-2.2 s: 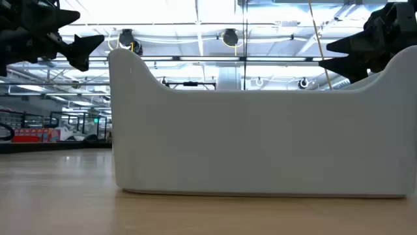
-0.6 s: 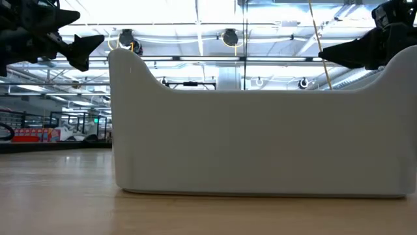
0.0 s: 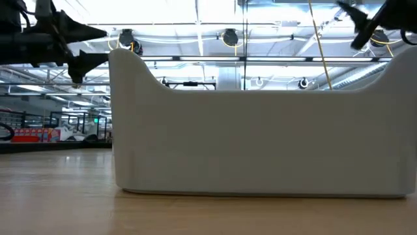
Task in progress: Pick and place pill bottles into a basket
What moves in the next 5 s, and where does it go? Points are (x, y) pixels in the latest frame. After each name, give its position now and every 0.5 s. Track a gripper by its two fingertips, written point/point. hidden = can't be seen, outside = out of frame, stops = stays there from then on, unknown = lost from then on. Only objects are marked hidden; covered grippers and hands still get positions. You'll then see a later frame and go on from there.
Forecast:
robot's left gripper: (113, 54)/(106, 33) (90, 2)/outside outside outside (145, 24)/(153, 0) stops
robot's right gripper: outside/(336, 5) outside outside outside (276, 30)/(288, 45) (300, 89)/(308, 93) (284, 103)/(295, 107) (291, 121)/(302, 123) (288, 125)/(299, 128) (288, 125)/(296, 127) (293, 116)/(301, 119)

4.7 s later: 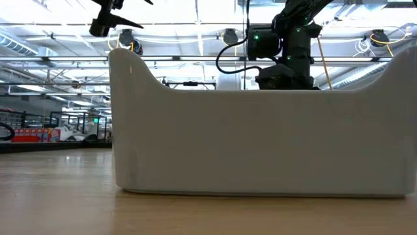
white pill bottle: hidden hidden hidden (246, 6) (264, 46) (283, 86) (301, 125) (303, 128) (304, 133) hidden hidden
robot's right gripper: (290, 125)/(298, 127) (292, 96)/(300, 101) (266, 20)/(274, 36) outside/(262, 2) (324, 71)/(318, 82) (301, 99)/(298, 105) (308, 101)/(304, 109) (308, 101)/(304, 110) (307, 107)/(302, 116) (312, 95)/(304, 114) (267, 12)/(273, 51)

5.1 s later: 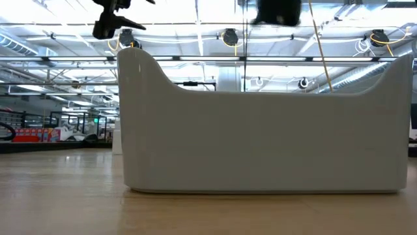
white pill bottle: (121, 138) (121, 138) (121, 138) (121, 138) (121, 138) (121, 138) (121, 137) (120, 136) (126, 107) (153, 8) (180, 1)
robot's left gripper: (147, 27)/(155, 2) (125, 75)/(141, 59) (125, 99)/(140, 95) (122, 108)/(137, 105) (122, 119)/(138, 116) (118, 126)/(134, 124) (120, 130)/(134, 127) (122, 129)/(133, 127) (122, 107)/(131, 100) (146, 5)/outside (166, 2)/outside
robot's right gripper: outside/(250, 28) outside outside outside outside outside outside outside outside outside outside

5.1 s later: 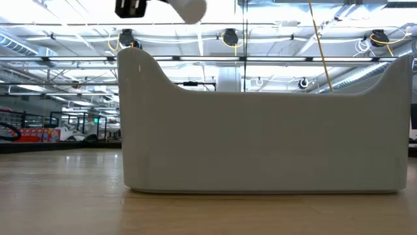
white pill bottle: (183, 1) hidden hidden (212, 12) (206, 65) (202, 91) (218, 119) (227, 128) stops
robot's left gripper: outside outside outside outside (199, 60)/(214, 37) (193, 92)/(209, 73) (194, 105)/(212, 85) (192, 100)/(213, 75) outside outside (150, 6)/outside
robot's right gripper: outside outside outside outside outside outside outside outside outside outside/(242, 13) (233, 45)/(245, 60)

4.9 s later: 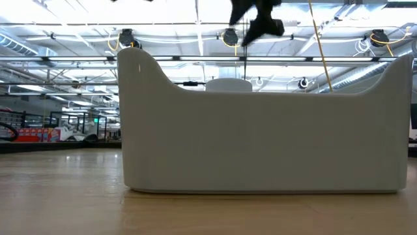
white pill bottle: hidden hidden hidden hidden hidden hidden hidden hidden (272, 36) (306, 24) (338, 13)
robot's left gripper: outside (142, 41)/(149, 26) (145, 41)/(151, 26) (145, 41)/(151, 26) (145, 41)/(151, 26) (145, 41)/(151, 26) (145, 41)/(151, 26) (145, 41)/(152, 27) (145, 42)/(152, 27) (146, 43)/(152, 29) (146, 49)/(154, 35)
robot's right gripper: (230, 31)/(241, 49) (238, 88)/(251, 96) (239, 107)/(253, 113) (230, 109)/(250, 118) (235, 122)/(255, 129) (234, 130)/(254, 137) (240, 132)/(252, 136) (244, 109)/(254, 114) (261, 39)/(266, 52) (298, 0)/(293, 22) outside/(333, 18)

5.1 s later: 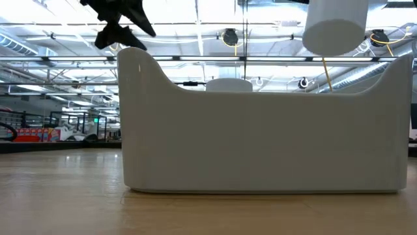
white plastic basket: (265, 129) (265, 129) (265, 129) (265, 129) (266, 129) (269, 130) (271, 130) stops
white pill bottle: (337, 13) (344, 46) (328, 74) (329, 100) (331, 125) (329, 129) (321, 130) stops
robot's left gripper: (148, 49)/(156, 35) (149, 54)/(158, 40) (149, 56)/(158, 41) (149, 56)/(158, 41) (149, 56)/(158, 41) (149, 56)/(158, 41) (149, 56)/(158, 41) (154, 53)/(163, 38) (166, 80)/(178, 64) (185, 74)/(203, 55) (176, 86)/(195, 72)
robot's right gripper: outside/(327, 20) (358, 35)/(333, 57) (337, 61)/(318, 79) (335, 95)/(318, 107) (350, 127)/(329, 133) (358, 111)/(332, 125) (375, 85)/(338, 110) (286, 2)/(285, 32) outside/(256, 2) outside/(256, 5) outside

